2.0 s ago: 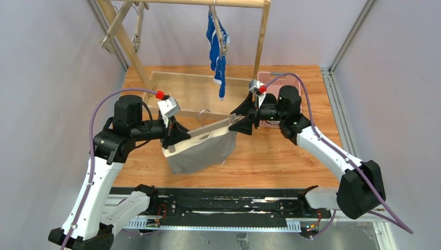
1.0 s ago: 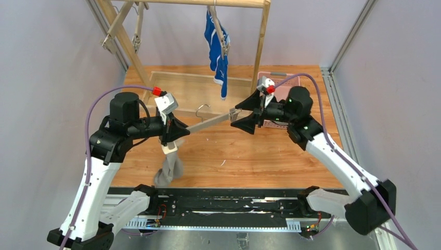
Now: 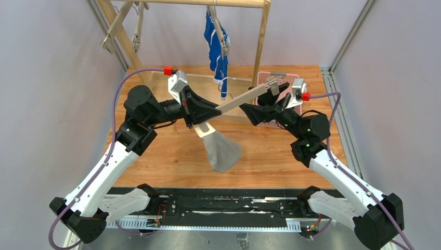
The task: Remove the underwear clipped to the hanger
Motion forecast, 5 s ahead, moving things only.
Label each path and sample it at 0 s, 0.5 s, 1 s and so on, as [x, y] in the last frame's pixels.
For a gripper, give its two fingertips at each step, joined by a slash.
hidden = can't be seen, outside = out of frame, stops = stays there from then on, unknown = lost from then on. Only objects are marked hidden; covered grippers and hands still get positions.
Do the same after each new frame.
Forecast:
grey underwear with cream waistband: [219, 148] [221, 149] [223, 150] [220, 149] [222, 148] [223, 148] [226, 148] [231, 147] [222, 163] [223, 166] [224, 166]
wooden clip hanger: [238, 101] [238, 101] [238, 100] [241, 99] [242, 98] [243, 99] [247, 101] [248, 101] [248, 101] [246, 102] [242, 102]
robot's left gripper: [221, 110]/[221, 110] [219, 107]/[219, 108] [222, 111]/[222, 111] [225, 111]/[225, 111] [225, 109]/[225, 110] [221, 107]/[226, 119] [209, 107]/[218, 119] [218, 113]/[224, 124] [220, 120]/[222, 124] [214, 108]/[219, 124] [223, 114]/[225, 123]
robot's right gripper: [239, 102]/[249, 88] [241, 101]/[249, 85] [237, 99]/[244, 84] [234, 95]/[237, 86] [235, 94]/[235, 92] [232, 96]/[233, 94] [237, 99]/[238, 97] [238, 99]/[238, 97] [238, 99]/[239, 97] [236, 101]/[236, 99] [230, 104]/[230, 102]

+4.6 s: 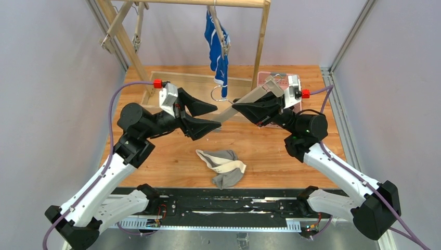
grey underwear with cream waistband: [224, 166] [224, 166] [224, 166] [224, 166] [224, 167] [222, 168] [219, 164] [258, 118] [279, 98] [282, 100] [281, 109]
wooden clip hanger: [245, 102] [241, 103] [233, 103] [193, 107] [171, 105] [172, 74] [172, 44] [169, 37] [166, 31] [164, 24] [164, 21]
robot's left gripper: [218, 107]/[221, 122] [223, 118]/[223, 120] [220, 120]/[220, 121] [181, 124]/[181, 124] [169, 119]/[170, 119] [169, 87]/[169, 87] [171, 57]/[171, 57] [166, 51]/[166, 51] [163, 40]/[164, 40] [165, 30]/[165, 30] [165, 28]/[169, 28]
robot's right gripper: [233, 102]/[234, 100] [228, 105]/[229, 103] [227, 112]/[228, 96] [220, 134]/[227, 118] [221, 175]/[228, 159] [211, 184]/[218, 169] [219, 169]/[219, 168] [253, 123]/[254, 122] [289, 94]/[290, 94] [290, 92]/[291, 92] [280, 104]/[281, 104]

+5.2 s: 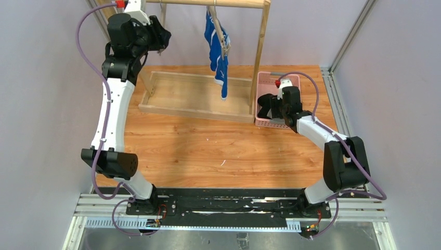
wooden clip hanger: [219, 29] [219, 29] [219, 29] [219, 29] [219, 29] [219, 29] [215, 29] [212, 27] [210, 25] [210, 24] [207, 27]
robot's left gripper: [160, 34]/[170, 33] [139, 30]/[163, 30] [146, 54]/[169, 57] [181, 39]/[204, 49] [192, 31]/[215, 35] [192, 23]/[215, 27] [200, 25]/[220, 29] [203, 30]/[212, 32] [207, 31]/[208, 31] stops
robot's right gripper: [274, 110]/[286, 108] [279, 94]/[293, 92] [280, 57]/[292, 53] [263, 71]/[270, 67] [237, 79]/[238, 79] [223, 76]/[224, 75] [215, 79]/[216, 78] [217, 83]/[218, 82] [218, 85]/[220, 84] [224, 89]/[225, 88] [230, 93]/[232, 91]

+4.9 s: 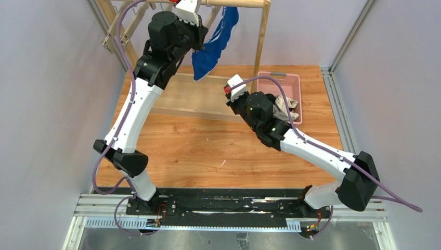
blue underwear with white trim: [214, 46] [205, 70] [196, 95] [199, 118] [215, 136] [220, 142] [208, 151] [195, 161] [203, 159] [209, 158] [214, 157]
wooden clip hanger: [207, 23] [202, 48] [196, 73] [200, 100] [213, 120] [218, 126] [219, 126] [220, 122] [223, 114] [228, 107] [233, 103]
robot's left gripper: [206, 28]/[206, 28] [201, 32]/[202, 32] [189, 71]/[189, 71] [190, 114]/[190, 115] [201, 128]/[201, 128] [202, 132]/[202, 133] [204, 131]/[204, 132] [204, 130]/[205, 130] [209, 124]/[209, 124] [212, 120]/[212, 120] [217, 116]/[217, 117]
robot's right gripper: [229, 92]/[231, 91] [232, 93]/[234, 92] [240, 93]/[250, 88] [252, 106]/[263, 92] [250, 125]/[251, 107] [251, 125]/[251, 108] [249, 118]/[249, 112] [249, 120]/[250, 104] [251, 124]/[258, 110] [253, 108]/[259, 97] [244, 104]/[247, 90]

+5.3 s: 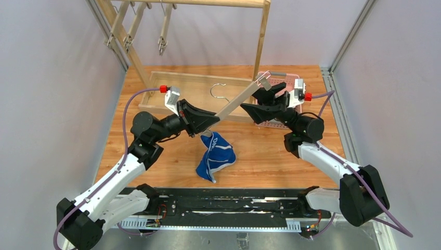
blue underwear with white trim: [216, 155] [220, 154] [220, 155] [222, 150] [223, 147] [224, 145] [227, 144] [227, 146] [230, 155] stops
robot's left gripper: [219, 117]/[219, 117] [221, 116]/[221, 116] [220, 117]/[220, 117] [220, 112]/[220, 112] [218, 109]/[221, 116] [209, 112]/[216, 124] [208, 113]/[216, 125] [218, 120]/[218, 120] [210, 113]/[215, 123] [217, 108]/[222, 118] [225, 107]/[226, 111]
robot's right gripper: [242, 103]/[246, 88] [241, 98]/[245, 83] [241, 97]/[245, 81] [237, 85]/[238, 83] [235, 86]/[236, 85] [238, 88]/[239, 86] [240, 89]/[241, 87] stops

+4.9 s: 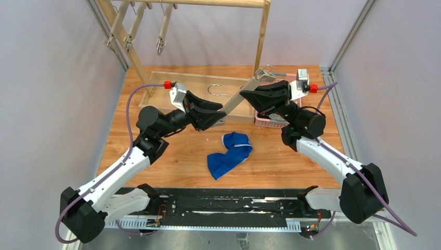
blue underwear with white trim: [230, 155] [230, 155] [230, 155] [230, 155] [229, 157] [228, 156] [234, 146] [255, 114] [277, 94] [283, 88] [280, 90]
wooden clip hanger: [238, 96] [240, 96] [224, 86] [205, 87] [200, 77] [202, 59] [199, 40] [197, 34] [189, 26] [192, 23] [194, 22]
robot's left gripper: [223, 106]/[225, 112] [227, 113]/[227, 113] [212, 105]/[213, 105] [187, 110]/[188, 110] [195, 89]/[195, 89] [196, 70]/[196, 70] [193, 54]/[194, 54] [189, 47]/[190, 47] [185, 35]/[186, 35] [193, 29]/[193, 29] [179, 36]/[202, 37]
robot's right gripper: [242, 89]/[242, 87] [242, 89]/[242, 85] [235, 102]/[238, 89] [221, 144]/[230, 131] [223, 164]/[232, 152] [232, 160]/[232, 159] [240, 144]/[241, 143] [269, 103]/[270, 103] [293, 83]/[294, 83] [297, 82]/[298, 82] [289, 82]/[290, 82]

